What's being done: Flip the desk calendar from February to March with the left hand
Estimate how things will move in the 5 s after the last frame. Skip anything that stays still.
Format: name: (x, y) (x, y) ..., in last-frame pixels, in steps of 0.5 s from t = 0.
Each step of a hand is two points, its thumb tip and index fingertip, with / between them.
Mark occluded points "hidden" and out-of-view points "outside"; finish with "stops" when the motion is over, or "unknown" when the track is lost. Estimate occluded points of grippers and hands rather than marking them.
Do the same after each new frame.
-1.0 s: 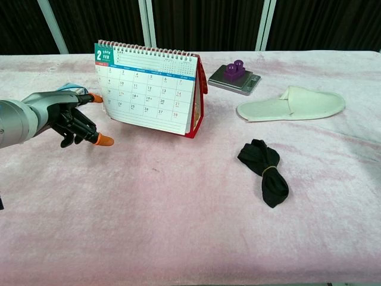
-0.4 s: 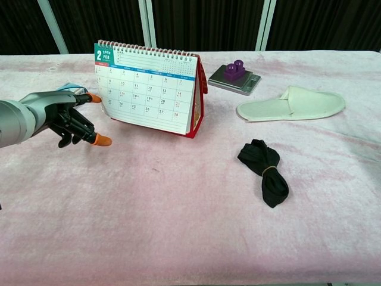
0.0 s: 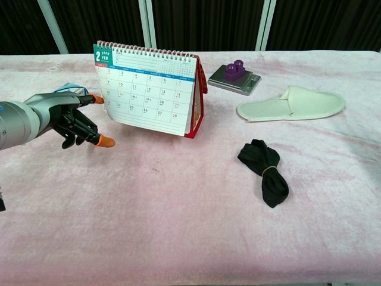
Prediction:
left robot hand: (114, 144)/(104, 101) (114, 145)/(104, 101) (114, 148)/(104, 104) (124, 139)/(116, 90) (137, 104)/(143, 50) (146, 69)/(157, 0) (135, 73)/(164, 5) (119, 83)/(145, 28) (114, 87)/(139, 34) (119, 69)/(139, 12) (64, 75)/(73, 10)

